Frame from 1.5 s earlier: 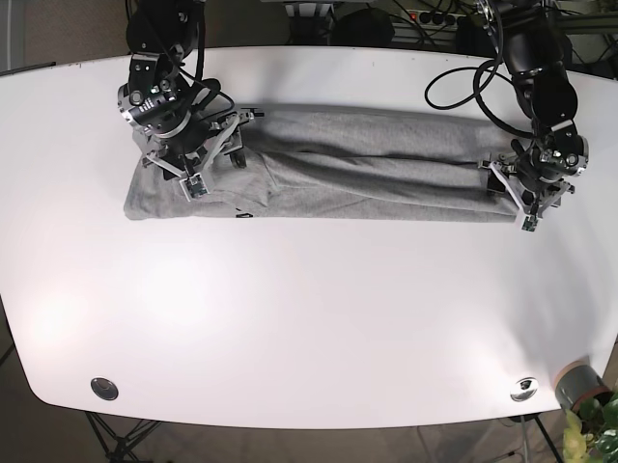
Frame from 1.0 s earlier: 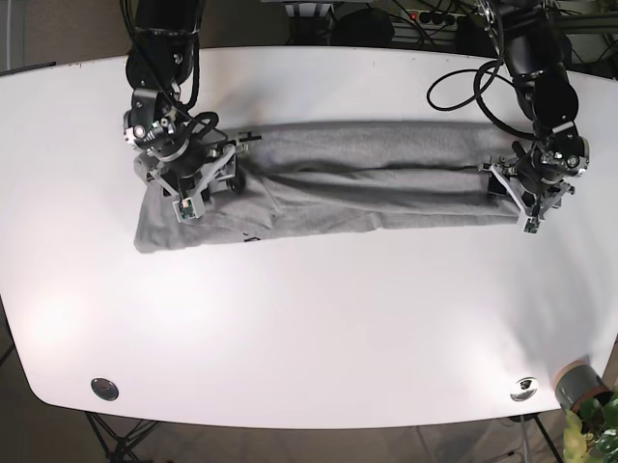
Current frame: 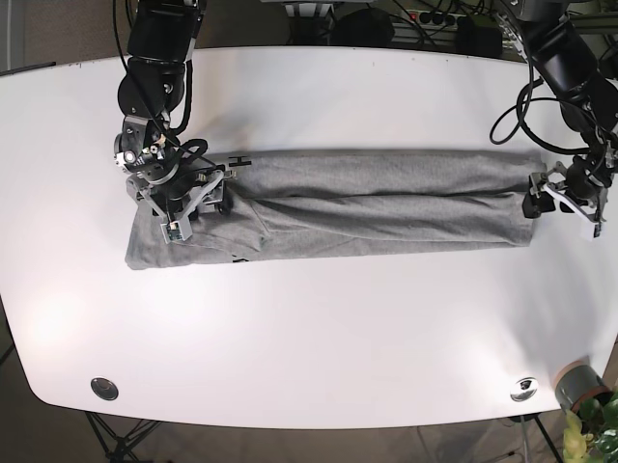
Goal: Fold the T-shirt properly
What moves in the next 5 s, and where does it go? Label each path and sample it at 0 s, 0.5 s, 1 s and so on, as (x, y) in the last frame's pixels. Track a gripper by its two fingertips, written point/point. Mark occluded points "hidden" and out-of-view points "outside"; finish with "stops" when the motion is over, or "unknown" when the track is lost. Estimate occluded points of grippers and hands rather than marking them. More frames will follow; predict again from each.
grey printed T-shirt: (321, 205) (321, 206) (321, 206) (321, 206) (300, 208) (281, 209) (275, 209) stops
robot's left gripper: (560, 213)/(528, 216) (546, 196)/(517, 202) (533, 208)/(502, 211) (520, 212)/(517, 213) (478, 234)/(475, 233) (380, 237)/(377, 236) (354, 233)/(348, 230) (342, 241)/(309, 221) (438, 263)/(404, 256) (429, 234)/(427, 233) (426, 221)/(425, 221)
robot's right gripper: (222, 210)/(193, 213) (222, 210)/(194, 214) (223, 210)/(194, 213) (222, 210)/(194, 213) (223, 210)/(195, 213) (223, 210)/(195, 214) (223, 210)/(195, 214) (223, 211)/(194, 214) (205, 250)/(175, 252) (116, 258)/(93, 241) (136, 231)/(117, 213)

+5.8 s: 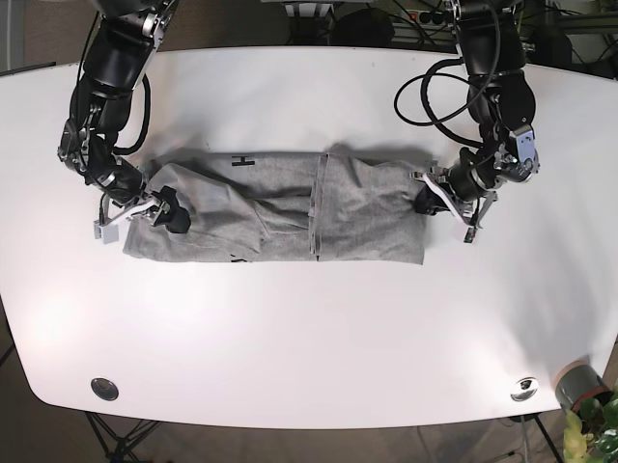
grey printed T-shirt: (280, 207) (273, 210) (266, 214) (284, 216) stops
robot's left gripper: (424, 214)/(423, 214) (421, 213)/(419, 213) (377, 217)/(376, 217) (352, 213)/(351, 213) (353, 212)/(351, 212) (353, 212)/(352, 212) (363, 243)/(362, 243) (453, 234)/(452, 234) (473, 228)/(472, 228) stops
robot's right gripper: (184, 228)/(163, 216) (161, 228)/(157, 227) (172, 241)/(167, 241) (264, 238)/(260, 240) (320, 235)/(316, 237) (331, 226)/(292, 250) (309, 225)/(266, 247) (314, 192)/(274, 210) (375, 156)/(340, 181) (312, 199)/(272, 217) (320, 212)/(282, 227)

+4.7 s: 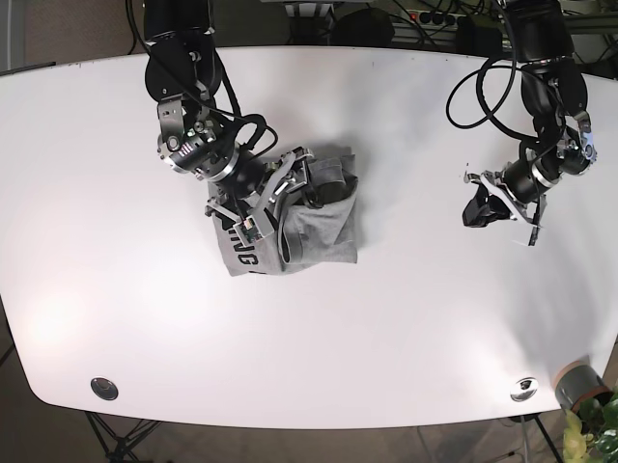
grey printed T-shirt: (285, 214) (287, 214) (291, 215) (295, 216) (295, 216) (295, 216) (295, 216) (304, 221) (315, 227) stops
robot's left gripper: (472, 226)/(471, 226) (471, 226)/(470, 226) (471, 222)/(470, 222) (469, 224)/(468, 224) (415, 235)/(409, 231) (326, 234)/(314, 221) (300, 210)/(289, 196) (343, 199)/(332, 187) (411, 223)/(398, 213) (408, 213)/(396, 203) (389, 220)/(376, 212)
robot's right gripper: (314, 208)/(275, 226) (332, 218)/(299, 230) (340, 250)/(333, 252) (386, 266)/(348, 285) (303, 262)/(281, 269) (235, 270)/(226, 271) (237, 278)/(229, 278) (248, 258)/(240, 259) (247, 257)/(239, 258) (236, 283)/(228, 285) (231, 265)/(223, 266)

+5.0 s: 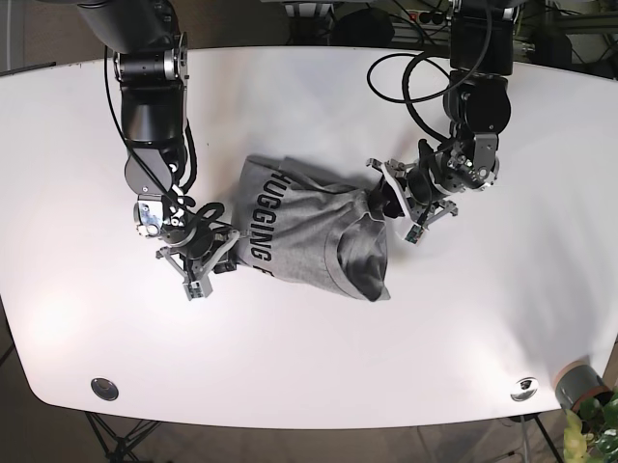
grey printed T-shirt: (314, 228) (321, 231) (342, 230) (356, 228) (356, 228) (358, 228) (344, 239) (340, 241) (339, 240) (338, 240) (344, 236)
robot's left gripper: (389, 220)/(376, 212) (402, 254)/(388, 248) (405, 294)/(391, 287) (402, 286)/(387, 276) (421, 229)/(405, 221) (416, 213)/(401, 205) (411, 185)/(403, 181) (409, 198)/(401, 194) (396, 244)/(388, 241) (401, 212)/(393, 209) (415, 234)/(406, 231)
robot's right gripper: (231, 265)/(223, 266) (236, 237)/(229, 239) (268, 193)/(260, 196) (283, 204)/(274, 208) (304, 277)/(296, 281) (332, 273)/(324, 277) (312, 272)/(305, 275) (305, 296)/(297, 300) (303, 304)/(295, 307) (292, 288)/(285, 290) (293, 304)/(286, 307)

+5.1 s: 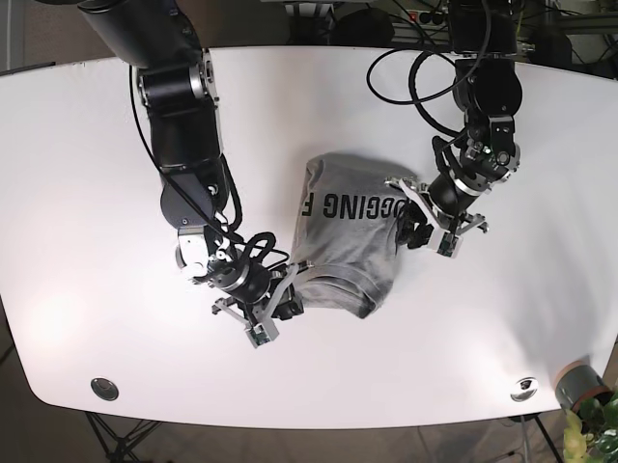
grey printed T-shirt: (346, 235) (345, 235) (343, 237) (341, 239) (355, 240) (460, 230) (552, 204) (585, 183) (601, 176) (607, 182) (607, 183)
robot's left gripper: (412, 246)/(403, 242) (410, 281)/(383, 272) (372, 293)/(343, 285) (370, 271)/(334, 262) (385, 262)/(352, 250) (491, 235)/(460, 228) (577, 203)/(547, 199) (599, 191)/(570, 184) (616, 179)/(590, 172) outside/(593, 195) (609, 249)/(580, 237)
robot's right gripper: (295, 308)/(287, 311) (240, 301)/(227, 303) (216, 275)/(188, 277) (209, 258)/(183, 258) (212, 257)/(187, 256) (236, 257)/(209, 259) (248, 254)/(221, 257) (239, 246)/(213, 250) (240, 237)/(213, 241) stops

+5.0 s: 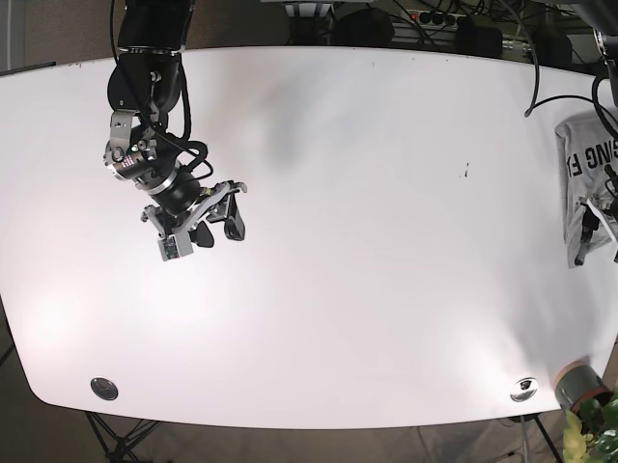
robot's left gripper: (609, 249)/(580, 237) (576, 275)/(543, 264) (524, 279)/(486, 271) (473, 215)/(433, 205) (449, 120)/(410, 113) (437, 33)/(398, 28) outside outside outside (424, 10)/(395, 11) (427, 21)/(399, 24)
robot's right gripper: (235, 238)/(208, 243) (217, 247)/(188, 254) (194, 241)/(164, 247) (181, 188)/(152, 193) (189, 123)/(161, 127) (181, 53)/(154, 58) (179, 5)/(153, 11) outside outside outside/(194, 1) (219, 19)/(198, 22)

